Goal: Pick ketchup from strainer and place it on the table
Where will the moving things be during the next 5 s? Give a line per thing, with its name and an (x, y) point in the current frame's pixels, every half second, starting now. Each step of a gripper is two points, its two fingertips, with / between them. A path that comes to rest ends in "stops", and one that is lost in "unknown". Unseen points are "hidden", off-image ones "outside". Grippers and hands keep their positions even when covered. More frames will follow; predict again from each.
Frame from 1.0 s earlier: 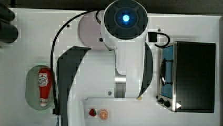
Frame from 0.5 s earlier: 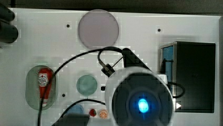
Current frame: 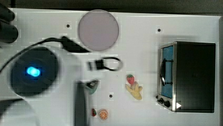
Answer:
red ketchup bottle: hidden (45, 86) (45, 86) (45, 85) (46, 85) (46, 85) (42, 87) (35, 90) (44, 85) (77, 57) hidden
gripper: (91, 79)/(70, 66) (50, 84)/(30, 79) (30, 86)/(10, 85) (47, 86)/(31, 85) (52, 87)/(37, 86) (49, 82)/(38, 82) (45, 86)/(34, 85) (35, 89)/(22, 86) (48, 82)/(35, 81) (86, 57)/(72, 56) (132, 59)/(119, 55)

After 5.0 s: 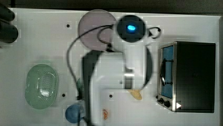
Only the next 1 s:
red ketchup bottle: hidden (125, 67) (119, 68)
gripper: (129, 58)/(116, 55) (140, 66)/(129, 61) (121, 73)/(112, 71)

